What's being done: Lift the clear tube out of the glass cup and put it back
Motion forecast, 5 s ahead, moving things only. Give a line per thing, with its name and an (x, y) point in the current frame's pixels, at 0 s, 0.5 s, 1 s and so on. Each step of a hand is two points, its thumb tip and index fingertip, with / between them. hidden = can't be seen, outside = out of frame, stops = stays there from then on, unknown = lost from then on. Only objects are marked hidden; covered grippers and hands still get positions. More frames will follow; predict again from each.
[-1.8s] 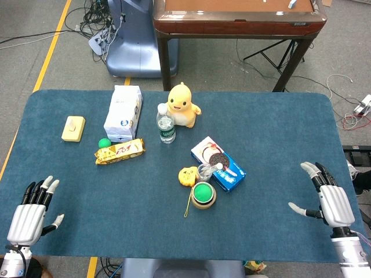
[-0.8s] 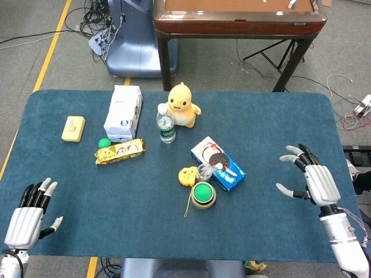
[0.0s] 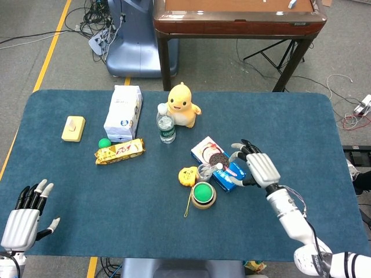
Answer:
clear tube with white cap: (211, 170) (211, 170) (211, 170) (211, 170) (210, 167) (215, 162) (233, 154) (245, 153) (242, 158) (243, 158) (245, 156)
right robot hand: (230, 177)/(230, 160) (216, 177)/(216, 162) (212, 177)/(210, 164) (210, 176)/(210, 164) (210, 173)/(211, 161) (216, 167)/(216, 156) (234, 159)/(234, 149) (246, 158)/(246, 149) (244, 162)/(243, 152) (244, 162)/(244, 152) (246, 160)/(246, 150)

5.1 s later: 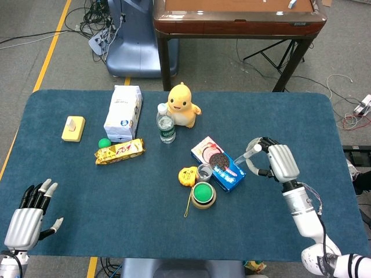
clear tube with white cap: (246, 155) (246, 157) (242, 159) (246, 157) (240, 162) (242, 160) (228, 160) (217, 159) (210, 161) (208, 164) (207, 167)
right robot hand: (247, 159)/(248, 149) (246, 161)/(247, 151) (243, 163)/(243, 154) (247, 161)/(247, 151) (241, 166)/(240, 156) (243, 164)/(243, 154) (230, 165)/(229, 155) (218, 164)/(219, 154) (209, 166)/(211, 156) (207, 168)/(208, 158) (208, 172)/(208, 157)

